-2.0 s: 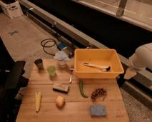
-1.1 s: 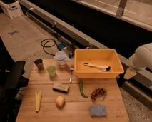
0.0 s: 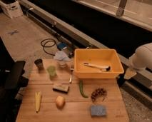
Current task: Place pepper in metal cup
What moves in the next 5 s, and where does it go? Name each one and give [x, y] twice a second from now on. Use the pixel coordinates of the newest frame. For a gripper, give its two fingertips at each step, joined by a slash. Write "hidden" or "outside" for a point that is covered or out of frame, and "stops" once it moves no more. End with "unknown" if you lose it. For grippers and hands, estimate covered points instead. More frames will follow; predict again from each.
robot's right gripper: [126, 78]/[130, 60] [124, 74]/[128, 55] [111, 73]/[111, 54] [104, 85]/[96, 66] [103, 86]/[94, 69] [95, 86]/[83, 71] [89, 88]/[75, 75] [86, 88]/[73, 76] [87, 88]/[74, 77] [86, 90]/[73, 81] [86, 93]/[72, 85]

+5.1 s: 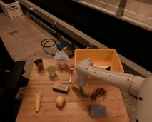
green chili pepper: [82, 89] [81, 90] [80, 91] [78, 88] [76, 81] [71, 68] [67, 61] [67, 61] [60, 60] [49, 60] [37, 61]
robot's right gripper: [85, 93]/[72, 86] [84, 94]/[74, 88] [80, 91]/[78, 90] [79, 89]/[78, 88] [77, 79]/[77, 78] [73, 68]/[72, 68] [69, 60]/[68, 59] [69, 60]/[68, 59] [61, 59]/[61, 58] [49, 59]/[48, 58] [38, 59]/[37, 59]

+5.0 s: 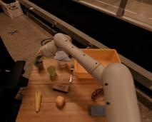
green chili pepper: [37, 61] [36, 60] [35, 60] [35, 60] [35, 60] [34, 60] [32, 61] [31, 60] [31, 62] stops
robot's right gripper: [38, 59]/[37, 59] [38, 59]/[38, 59] [35, 59]/[34, 58] [35, 59]/[35, 58] [36, 59]/[35, 58] [35, 59]/[34, 59] [33, 60]/[32, 59] [31, 60]/[31, 59] [32, 62]/[32, 61] [32, 62]/[32, 61] [33, 62]/[32, 60]

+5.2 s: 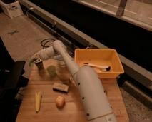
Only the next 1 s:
green chili pepper: [32, 62] [33, 62] [35, 62]
robot's right gripper: [34, 64]/[32, 58] [35, 65]/[33, 59] [38, 67]/[34, 56]

